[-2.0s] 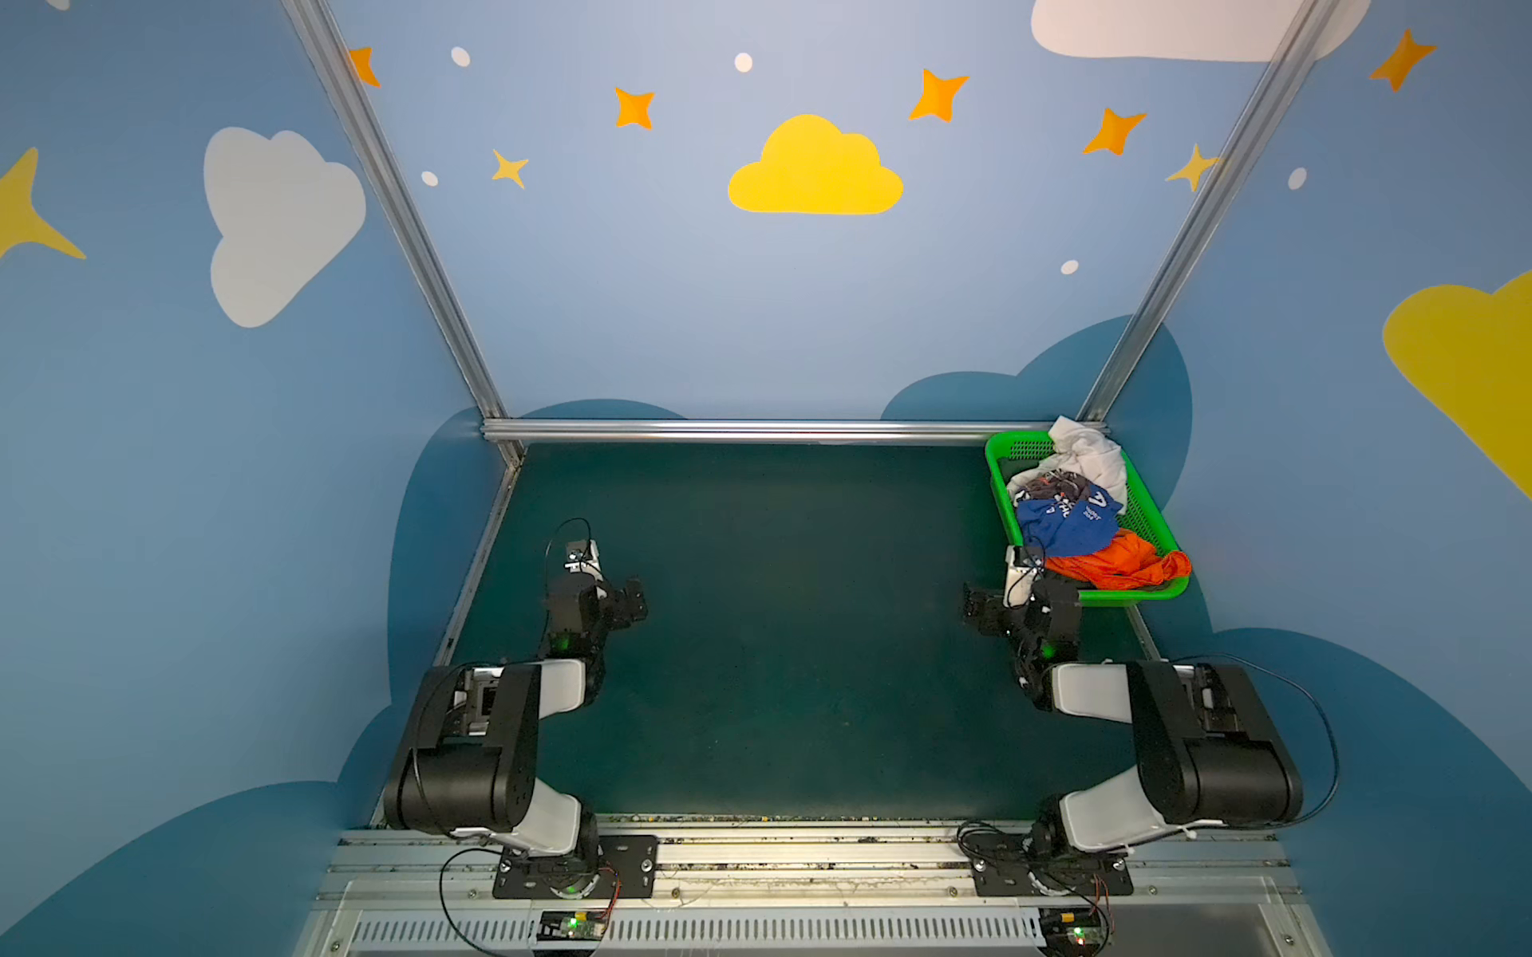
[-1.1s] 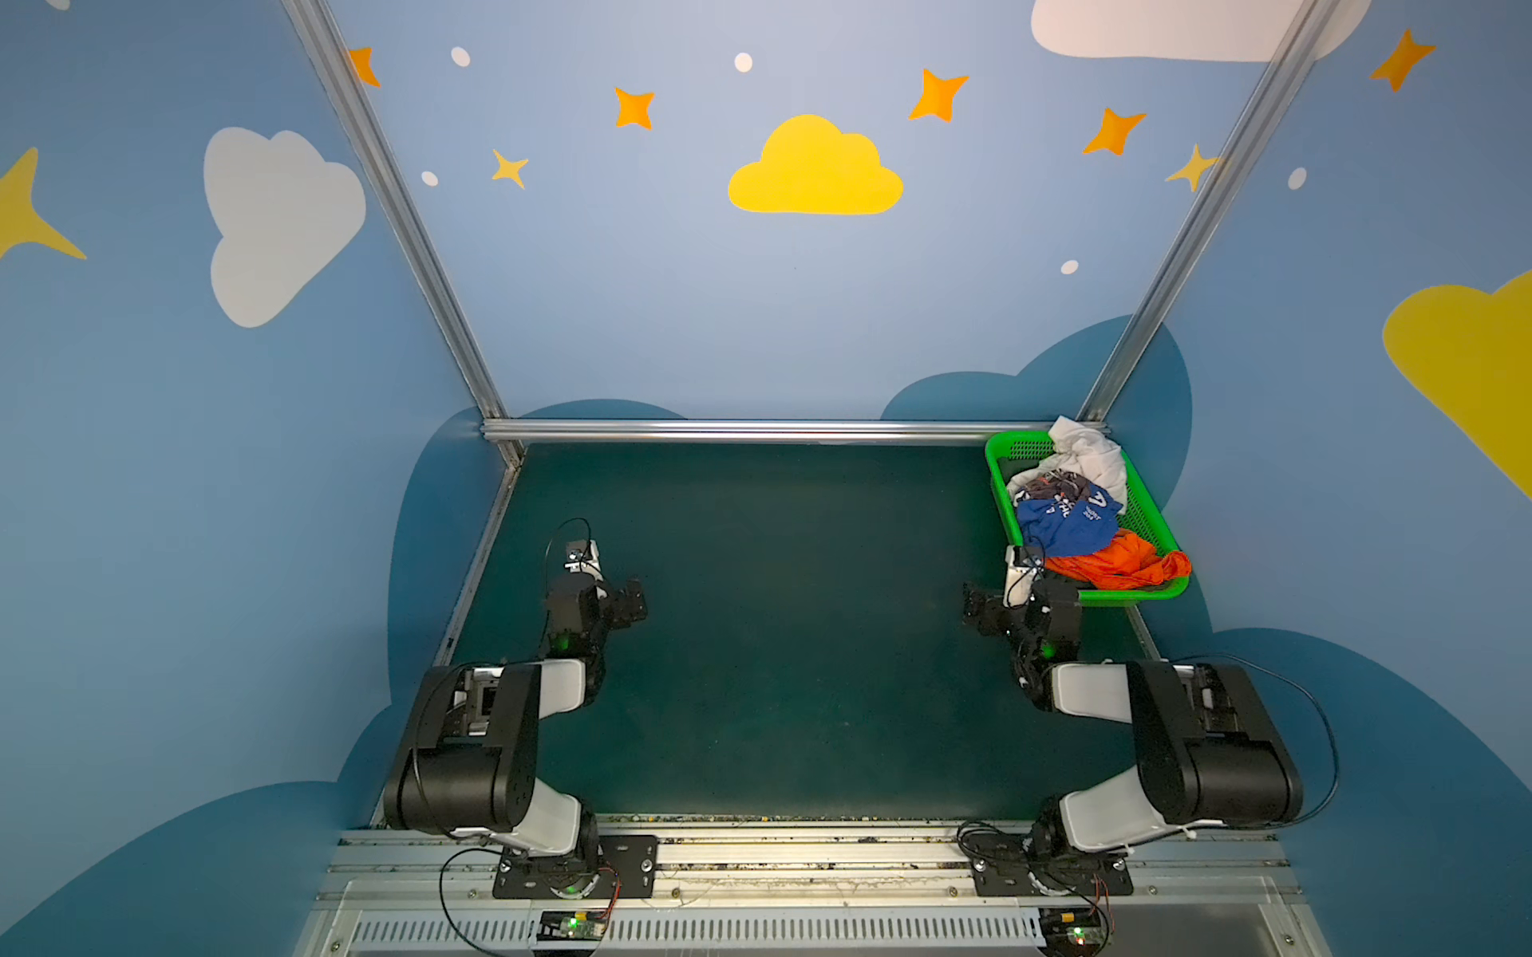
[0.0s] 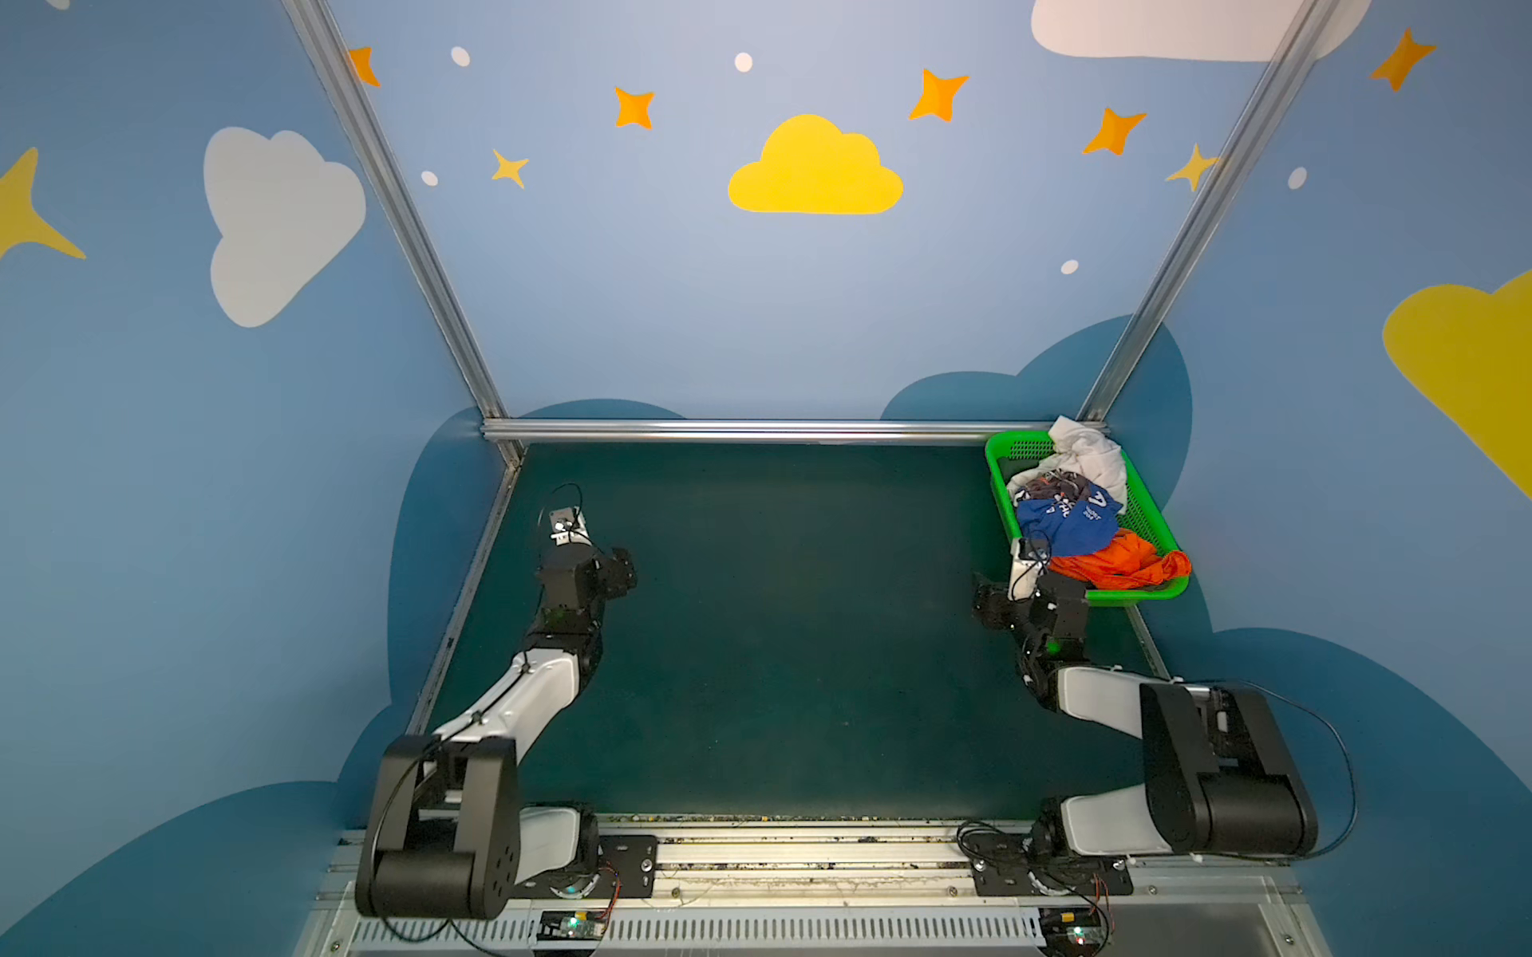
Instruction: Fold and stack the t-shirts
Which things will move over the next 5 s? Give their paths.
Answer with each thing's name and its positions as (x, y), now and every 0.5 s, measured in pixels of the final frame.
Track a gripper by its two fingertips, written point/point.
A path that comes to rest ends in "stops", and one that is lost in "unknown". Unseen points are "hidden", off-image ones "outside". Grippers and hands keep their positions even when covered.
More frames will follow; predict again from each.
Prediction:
blue panda t-shirt: (1065, 514) (1065, 514) (1065, 514) (1065, 514) (1065, 514) (1049, 525) (1017, 541) (910, 543) (840, 546) (841, 555) (785, 591)
robot's left gripper: (570, 552)/(621, 546) (584, 514)/(637, 500) (616, 559)/(662, 547) (620, 564)/(663, 553) (620, 565)/(663, 554) (621, 566)/(662, 555) (624, 565)/(664, 555) (621, 561)/(661, 552) (620, 562)/(659, 552) (612, 560)/(651, 550) (582, 559)/(620, 548)
robot's right gripper: (977, 575)/(1022, 576) (970, 521)/(1026, 519) (993, 516)/(1044, 519) (1032, 508)/(1070, 515) (1049, 518)/(1050, 518) (1038, 500)/(1039, 500) (1019, 461)/(1019, 461) (890, 443)/(891, 443) (864, 447)/(864, 446) (826, 457)/(827, 457) (703, 567)/(728, 557)

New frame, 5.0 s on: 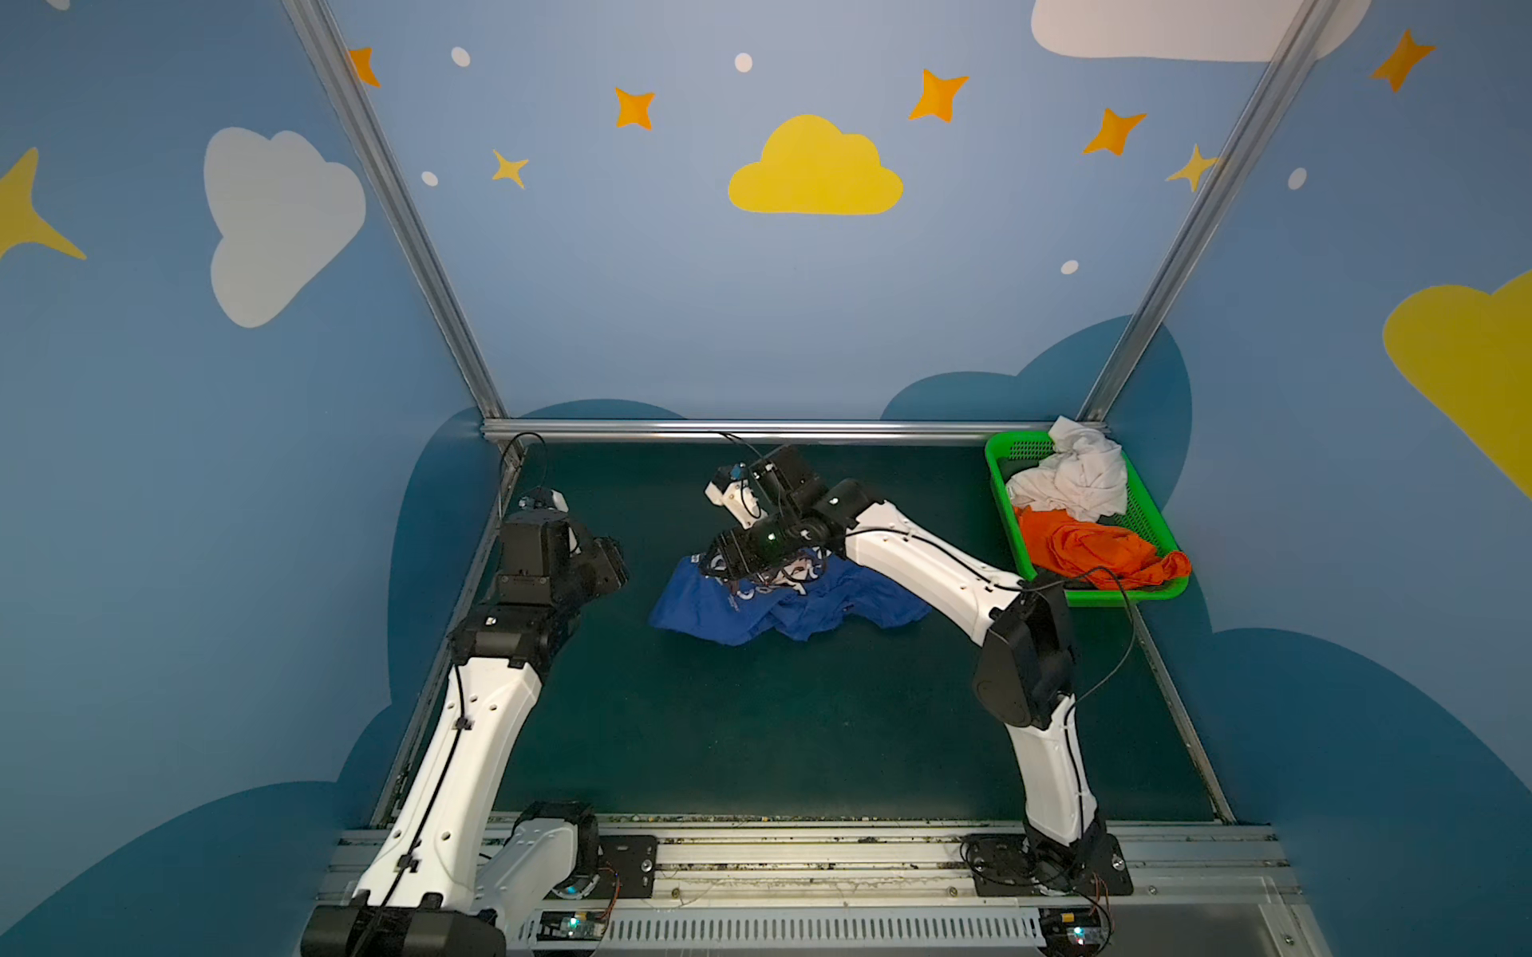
blue panda t-shirt: (785, 591) (785, 591) (784, 591) (780, 591) (780, 591) (797, 586) (762, 594) (727, 601) (707, 618) stops
robot's left gripper: (583, 559)/(621, 548) (685, 542)/(723, 545) (878, 596)/(905, 617) (898, 591)/(924, 614) (898, 592)/(900, 594) (898, 509)/(899, 509) (808, 485)/(808, 485) (666, 504)/(666, 504) (637, 533)/(637, 533) (617, 527)/(618, 527) (617, 525)/(617, 525)
robot's right gripper: (703, 565)/(726, 555) (873, 501)/(911, 501) (994, 539)/(1035, 556) (1018, 543)/(1058, 563) (1021, 545)/(1059, 565) (1012, 550)/(1048, 570) (985, 559)/(1017, 577) (877, 578)/(910, 587) (788, 590)/(818, 586) (785, 664)/(813, 654) (769, 651)/(784, 643)

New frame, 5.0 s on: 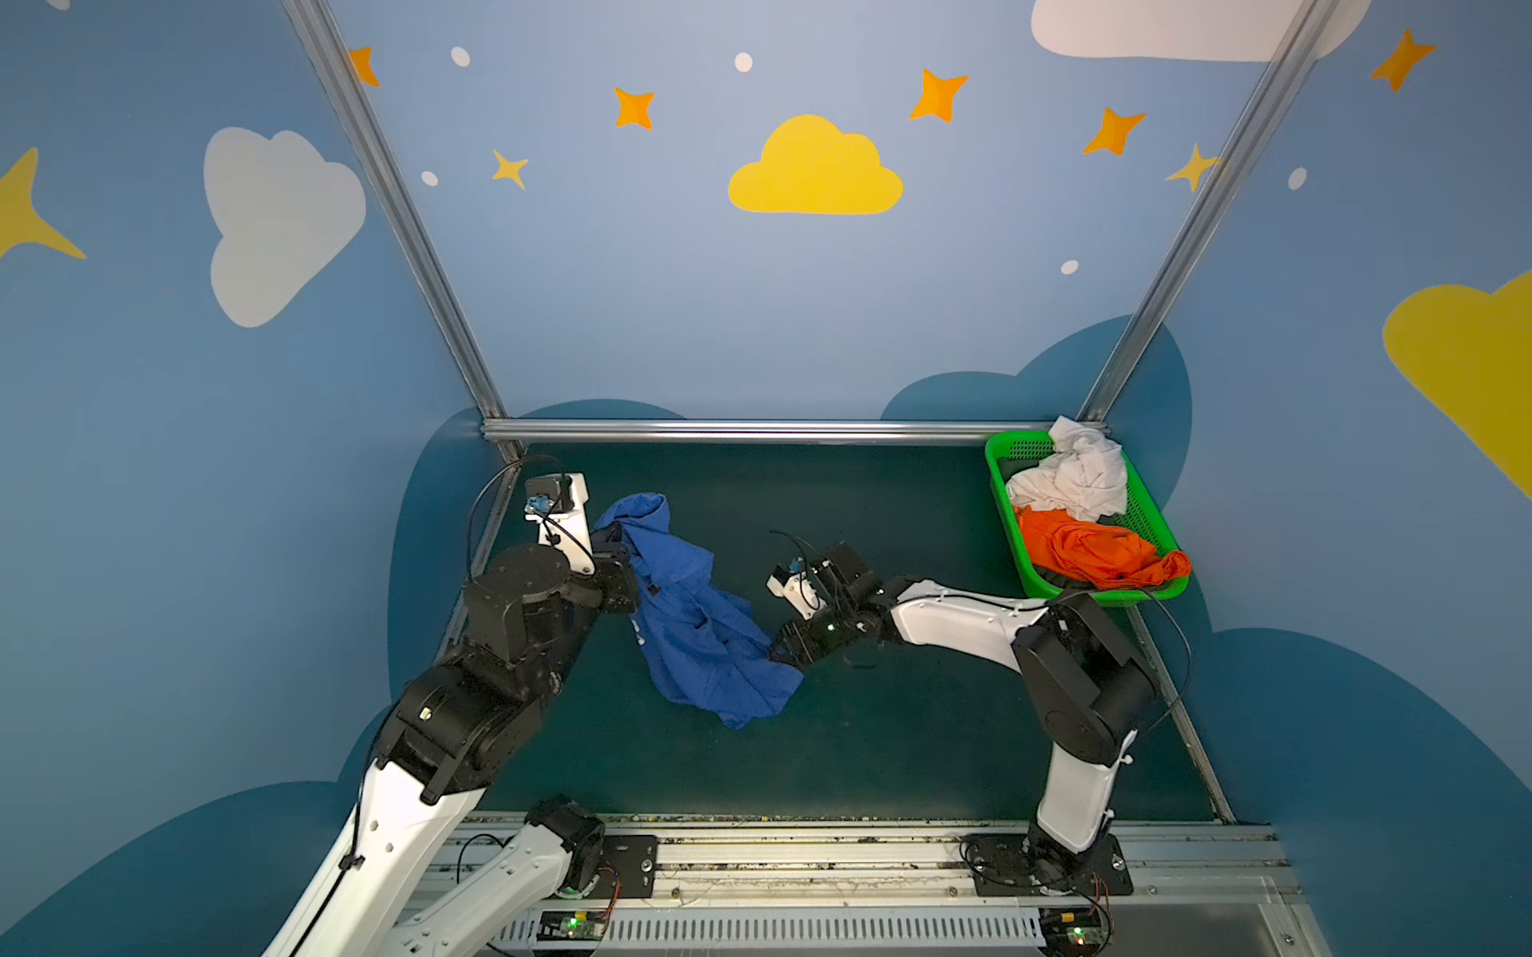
blue panda t-shirt: (697, 622) (700, 598) (730, 574) (766, 616) (751, 651) (749, 651) (749, 651) (749, 651) (749, 651) (744, 641) (742, 639)
robot's left gripper: (617, 525)/(617, 525) (604, 519)/(605, 519) (592, 475)/(592, 475) (627, 559)/(629, 559) (616, 620)/(628, 614) (626, 594)/(654, 584) (645, 588)/(678, 585) (650, 592)/(683, 591) (671, 585)/(671, 585) (657, 543)/(657, 543) (646, 540)/(646, 540)
robot's right gripper: (769, 654)/(787, 645) (795, 600)/(796, 599) (876, 513)/(877, 513) (888, 572)/(889, 572) (869, 633)/(870, 633) (844, 607)/(844, 607) (844, 610)/(845, 609) (844, 618)/(845, 618) (847, 618)/(847, 618) (852, 619)/(852, 619) (843, 597)/(862, 594)

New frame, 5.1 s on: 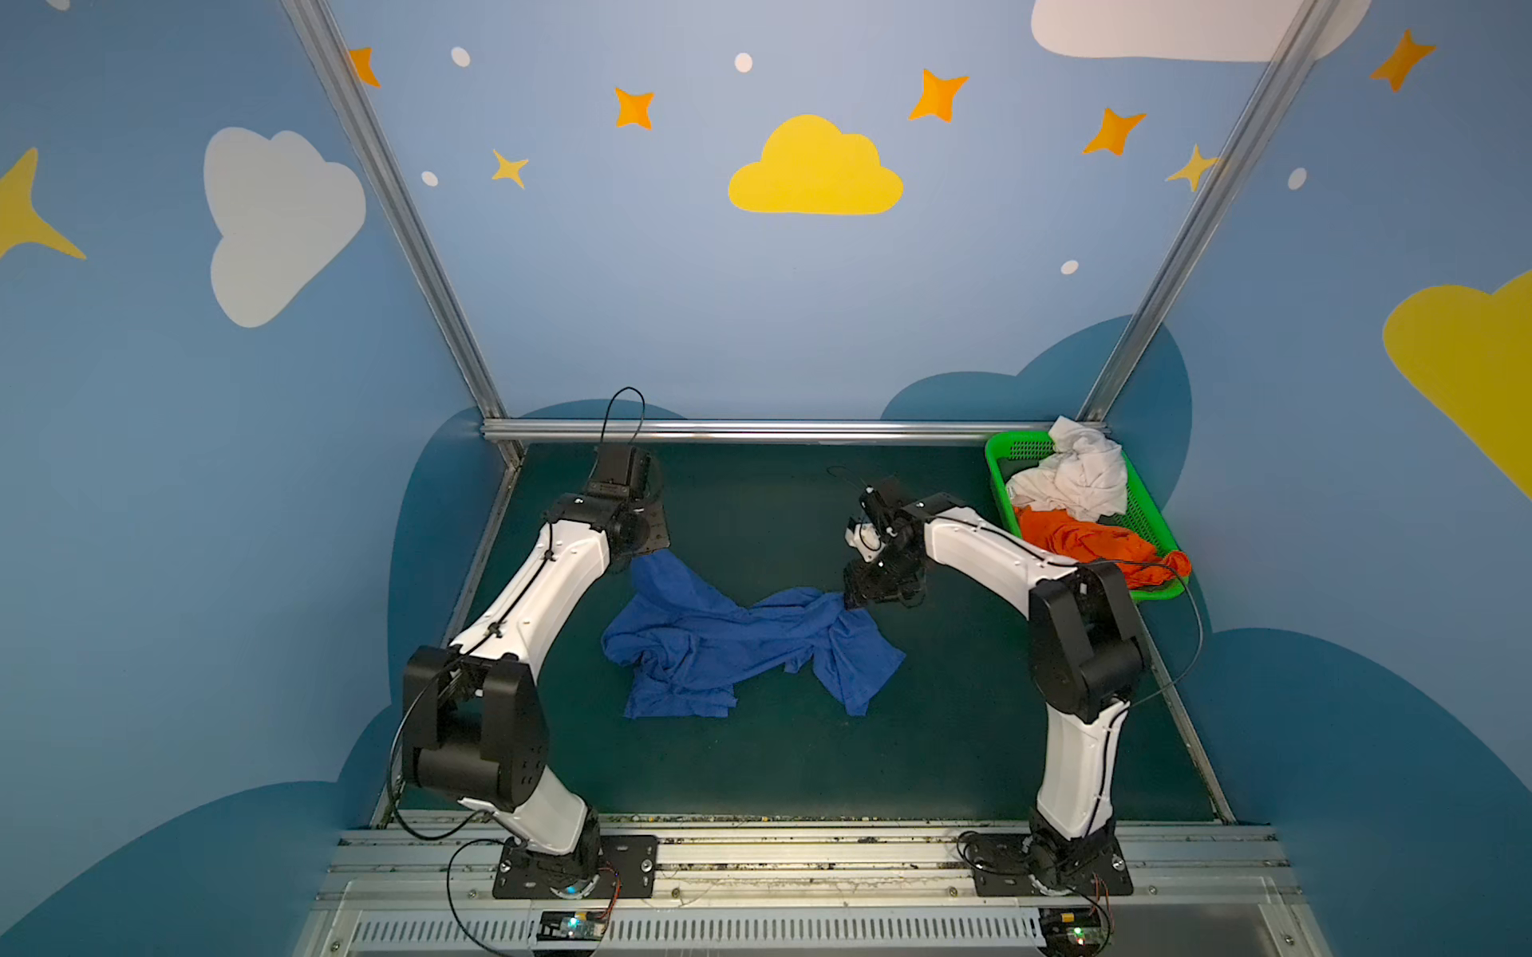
blue panda t-shirt: (742, 639) (749, 639) (749, 639) (749, 639) (749, 639) (749, 639) (749, 635) (742, 607) (736, 572) (762, 585) (760, 501)
robot's left gripper: (644, 534)/(644, 534) (641, 531)/(641, 530) (636, 530)/(636, 530) (634, 532)/(635, 532) (633, 532)/(634, 532) (633, 533)/(634, 532) (632, 532)/(632, 532) (610, 461)/(610, 461) (557, 421)/(558, 421) (549, 414)/(549, 414) (583, 297)/(584, 297)
robot's right gripper: (848, 604)/(875, 600) (881, 636)/(915, 637) (886, 617)/(924, 622) (896, 603)/(923, 609) (906, 656)/(925, 661) (895, 671)/(915, 675) (901, 665)/(902, 665) (934, 541)/(935, 541) (985, 455)/(986, 455) (1003, 446)/(1004, 446) (958, 342)/(958, 342)

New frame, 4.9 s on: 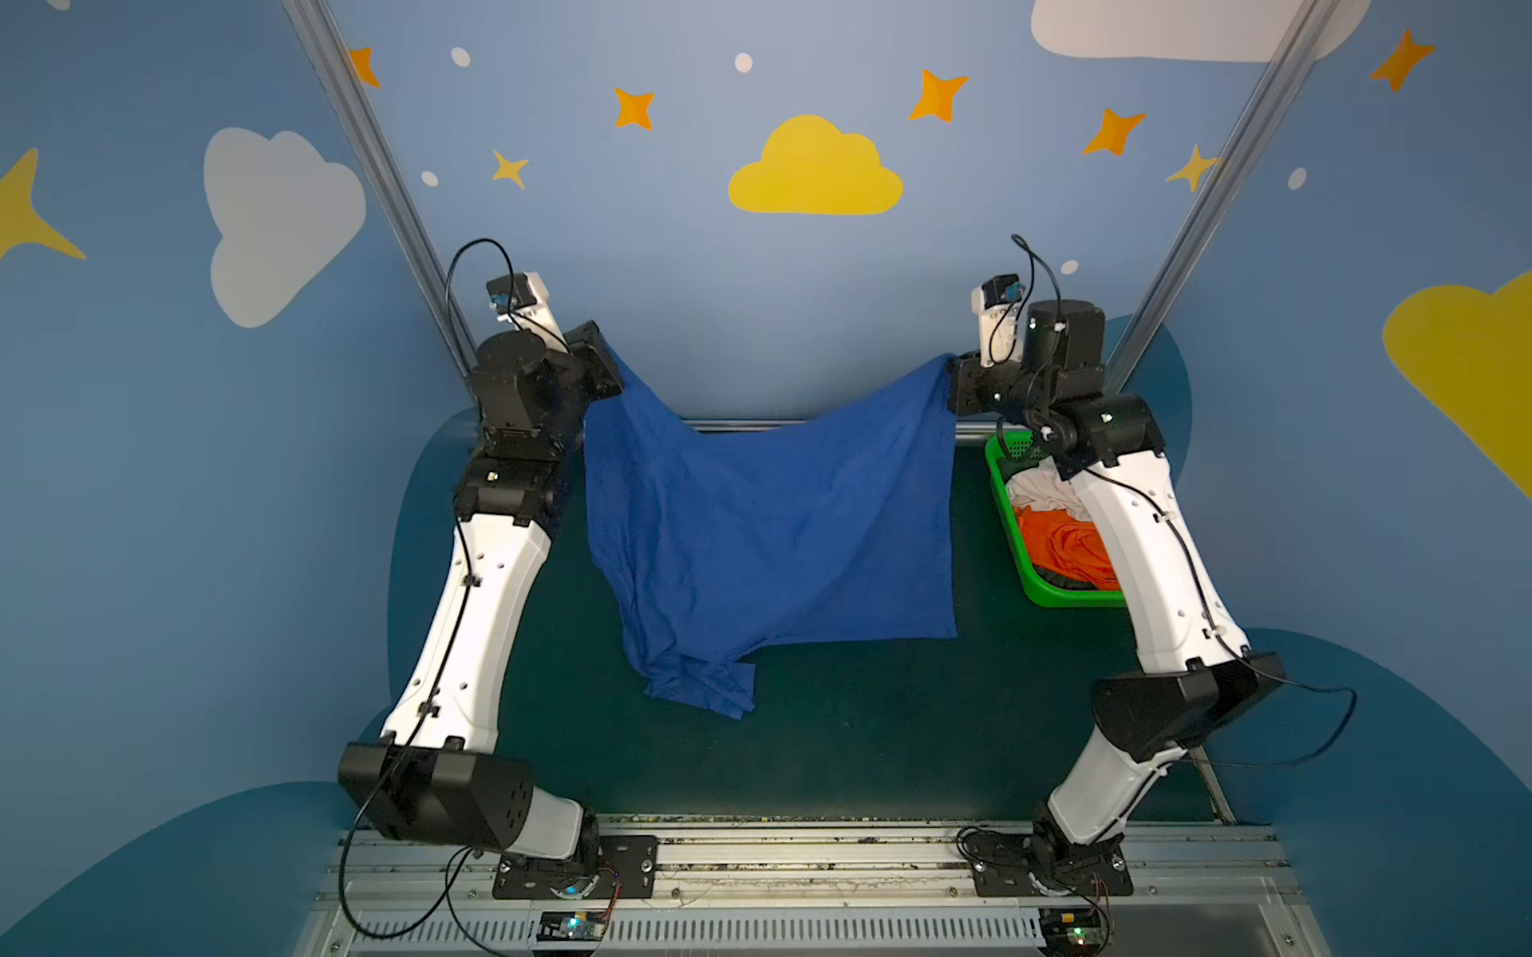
blue panda t-shirt: (761, 524) (752, 354) (766, 531) (773, 593) (775, 599) (782, 610) (788, 624) stops
robot's left gripper: (589, 324)/(589, 324) (537, 133)/(537, 133) (638, 503)/(639, 503) (644, 649)/(645, 649) (599, 690)/(599, 690) (609, 712)/(617, 703) (597, 702)/(621, 676) (604, 544)/(643, 517) (627, 465)/(661, 444) (658, 468)/(684, 451) (674, 476)/(696, 465)
robot's right gripper: (954, 359)/(955, 359) (993, 273)/(994, 272) (908, 511)/(908, 511) (930, 632)/(930, 632) (977, 652)/(977, 652) (989, 674)/(993, 675) (978, 672)/(1016, 679) (899, 554)/(926, 557) (881, 526)/(908, 531) (888, 522)/(911, 529) (886, 534)/(908, 543)

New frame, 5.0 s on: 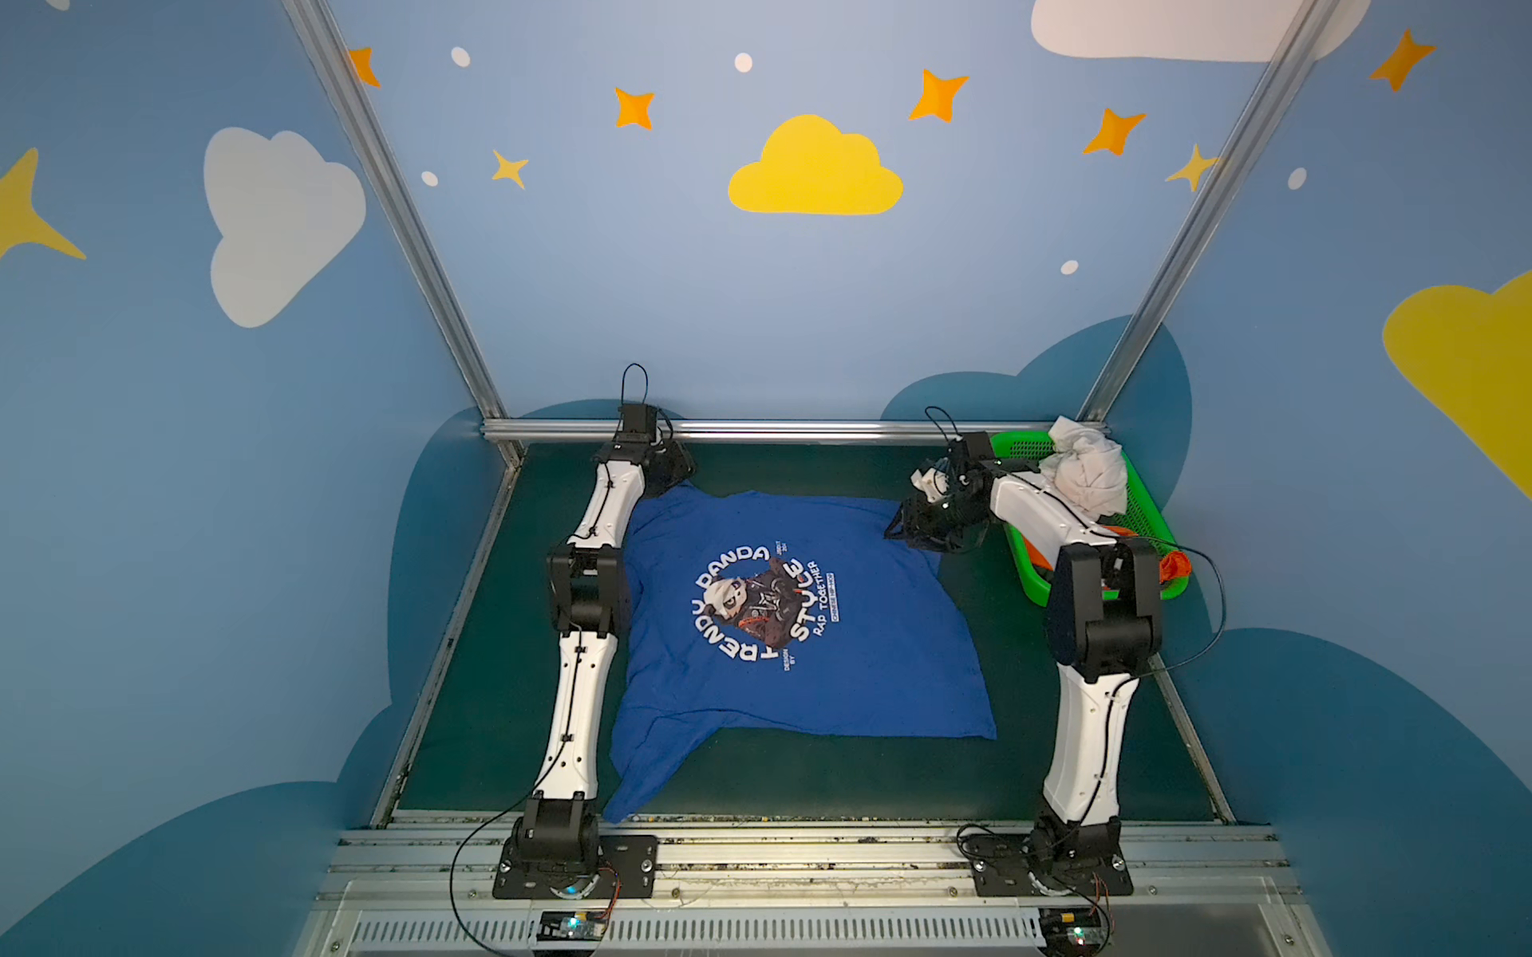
blue panda t-shirt: (788, 624) (788, 624) (771, 603) (761, 596) stops
robot's left gripper: (674, 476)/(696, 465) (675, 479)/(675, 479) (667, 426)/(668, 426) (670, 468)/(670, 468) (652, 492)/(672, 486) (649, 457)/(677, 451) (670, 485)/(677, 483) (669, 468)/(671, 467) (669, 430)/(671, 430) (659, 411)/(667, 408) (643, 422)/(674, 411)
robot's right gripper: (886, 534)/(908, 543) (886, 536)/(908, 544) (880, 546)/(900, 553) (871, 556)/(890, 562) (872, 585)/(892, 591) (873, 586)/(893, 592) (873, 589)/(894, 595) (873, 608)/(893, 614) (875, 617)/(895, 622) (884, 629)/(905, 634) (891, 635)/(913, 640)

